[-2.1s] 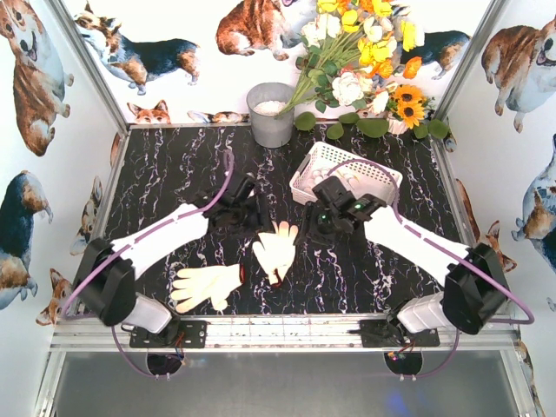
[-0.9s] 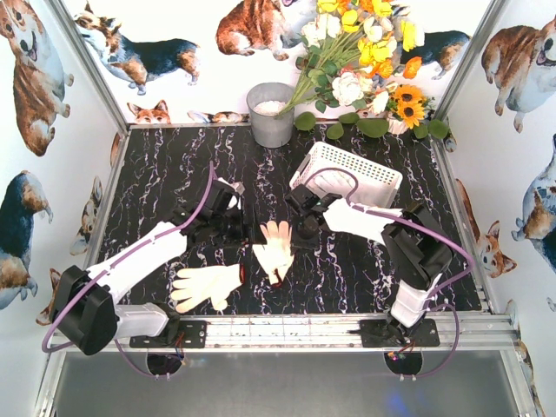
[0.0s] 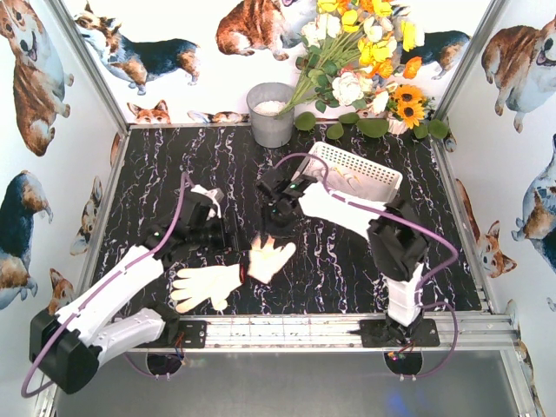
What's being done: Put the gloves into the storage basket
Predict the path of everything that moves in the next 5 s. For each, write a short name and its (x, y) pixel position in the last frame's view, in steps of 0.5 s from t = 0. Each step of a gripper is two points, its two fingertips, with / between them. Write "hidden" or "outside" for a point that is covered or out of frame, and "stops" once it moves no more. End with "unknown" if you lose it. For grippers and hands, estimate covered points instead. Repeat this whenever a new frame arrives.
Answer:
cream work glove with red cuff: (268, 259) (264, 250) (266, 250) (268, 250) (277, 250) stops
cream work glove with red cuff: (208, 286) (208, 286) (208, 286) (208, 286) (208, 286) (208, 286) (208, 286) (208, 286) (214, 280) (232, 251) (263, 230)
robot's left gripper: (232, 250)/(250, 247) (238, 255)/(256, 251) (251, 258)/(257, 257) (255, 262)/(259, 262) (275, 266)/(281, 266) (253, 228)/(274, 227) (229, 249)/(247, 235) (227, 275)/(238, 263) (240, 264)/(240, 264) (231, 227)/(231, 227) (255, 207)/(255, 207)
robot's right gripper: (263, 246)/(273, 246) (287, 240)/(298, 243) (275, 253)/(278, 254) (281, 253)/(282, 253) (300, 251)/(302, 251) (294, 232)/(304, 234) (302, 235)/(316, 238) (302, 228)/(315, 233) (308, 236)/(321, 241) (293, 221)/(305, 229) (263, 213)/(275, 214)

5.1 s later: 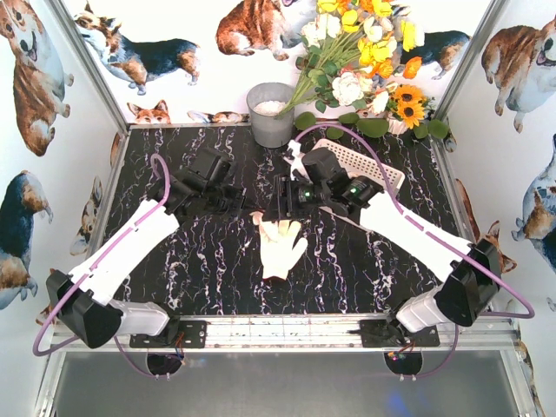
cream work glove with red cuff: (272, 226) (266, 220) (281, 233) (286, 252) (286, 253) (286, 253) (286, 253) (286, 253) stops
robot's left gripper: (257, 207)/(257, 207) (259, 202)/(259, 202) (276, 191)/(276, 191) (258, 252)/(273, 238) (265, 237)/(280, 229) (265, 228)/(281, 226) (269, 222)/(280, 223) (276, 222)/(282, 223) (281, 223)/(283, 224) (285, 217)/(285, 217) (282, 214)/(282, 214)
robot's right gripper: (264, 218)/(275, 217) (274, 209)/(274, 209) (296, 190)/(296, 190) (289, 250)/(299, 247) (305, 243)/(316, 247) (313, 245)/(325, 247) (308, 252)/(318, 253) (311, 250)/(315, 250) (312, 249)/(314, 249) (317, 250)/(317, 250) (316, 242)/(316, 242)

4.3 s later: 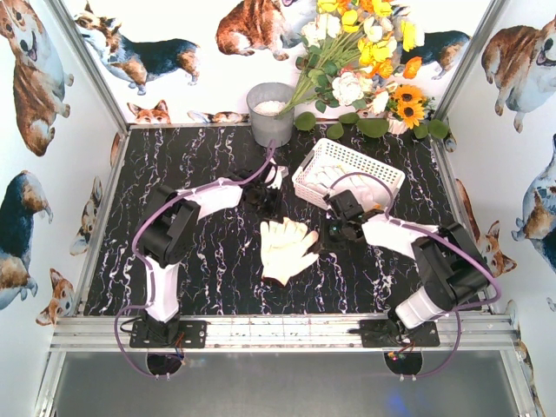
cream work glove with red cuff: (288, 253) (288, 250) (288, 247) (284, 246) (281, 244) (278, 243) (278, 243) (278, 243) (278, 244) (279, 246) (281, 248)
robot's left gripper: (283, 222)/(283, 222) (285, 215)/(285, 215) (274, 209)/(274, 209) (268, 212)/(268, 212) (262, 214)/(262, 214) (254, 214)/(263, 215) (244, 227)/(261, 226) (251, 258)/(264, 252) (255, 258)/(264, 254) stops
robot's right gripper: (315, 251)/(315, 251) (316, 244)/(316, 244) (314, 234)/(314, 234) (309, 238)/(309, 238) (305, 238)/(305, 238) (297, 236)/(306, 236) (281, 264)/(291, 262) (273, 270)/(282, 266) (271, 274)/(278, 271) (272, 273)/(273, 272) (270, 278)/(272, 277)

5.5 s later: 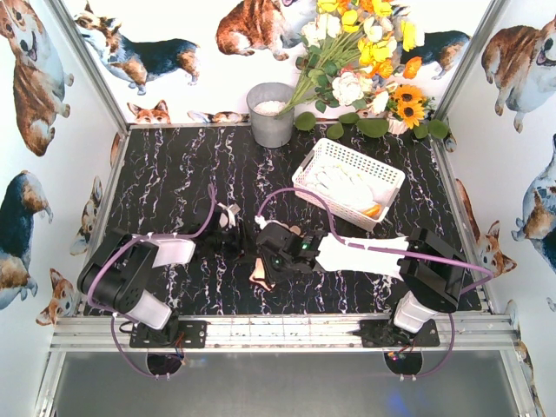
cream work glove with red cuff: (279, 253) (280, 253) (280, 253) (280, 253) (282, 254) (284, 255) (284, 255) (284, 256) (286, 258) (290, 263) (291, 264)
cream work glove with red cuff: (280, 251) (281, 251) (281, 251) (281, 251) (283, 254) (285, 255) (285, 255) (285, 256) (287, 258) (291, 263) (292, 264)
robot's left gripper: (258, 260)/(264, 257) (240, 257)/(252, 253) (240, 279)/(245, 277) (251, 296)/(254, 295) (255, 287)/(257, 286) (254, 286)/(257, 284) (241, 279)/(253, 276) (252, 267)/(267, 266) (263, 274)/(270, 274) (270, 280)/(279, 279) (287, 274)/(290, 275)
robot's right gripper: (267, 282)/(269, 281) (268, 283)/(270, 282) (266, 284)/(267, 284) (265, 284)/(266, 283) (263, 284)/(264, 284) (265, 284)/(267, 283) (260, 278)/(273, 275) (285, 274)/(297, 273) (294, 271)/(301, 272) (301, 256)/(313, 256) (299, 271)/(309, 273)

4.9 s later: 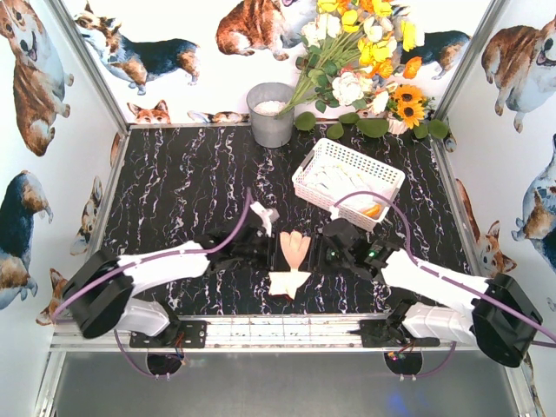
robot's left gripper: (285, 270)/(290, 270) (282, 291)/(283, 291) (283, 291)/(285, 291) (281, 289)/(283, 289) (279, 287)/(282, 287) (268, 267)/(284, 282) (270, 275)/(284, 301) (274, 278)/(282, 294) (282, 284)/(282, 284) (288, 281)/(288, 281) (292, 283)/(292, 283)
robot's right gripper: (300, 269)/(310, 270) (298, 276)/(307, 281) (287, 278)/(295, 284) (293, 282)/(299, 286) (293, 284)/(293, 284) (293, 274)/(293, 275) (294, 274)/(294, 274) (293, 272)/(293, 272) (289, 264)/(300, 277) (288, 263)/(301, 279) (290, 265)/(297, 273)

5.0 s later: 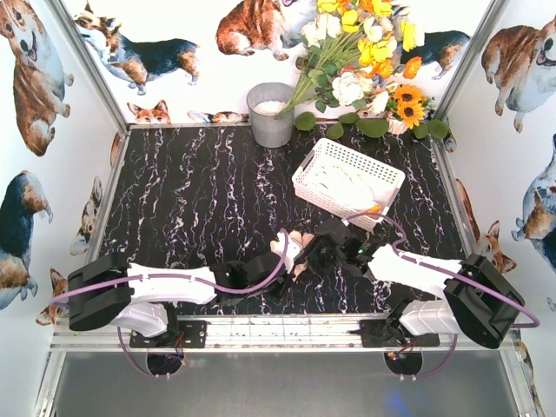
cream work glove with red cuff: (289, 260) (292, 263) (294, 266) (303, 251) (312, 236) (324, 212) (332, 193) (335, 190) (340, 182) (336, 174) (336, 180)
cream work glove with red cuff: (290, 259) (293, 263) (294, 265) (304, 249) (313, 234) (325, 210) (334, 191) (337, 188) (342, 180) (337, 172) (338, 178)
robot's left gripper: (293, 283)/(293, 283) (299, 286)/(299, 286) (300, 289)/(300, 289) (263, 241)/(285, 253) (200, 209)/(225, 207) (184, 207)/(210, 206) (184, 207)/(210, 206) (185, 209)/(211, 207) stops
robot's right gripper: (290, 265)/(297, 273) (297, 270)/(302, 274) (300, 274)/(303, 275) (308, 261)/(308, 261) (311, 244)/(311, 243) (329, 210)/(329, 210) (335, 196)/(335, 196) (337, 189)/(337, 189) (344, 183)/(344, 183) (334, 170)/(335, 170) (337, 184)/(337, 184)

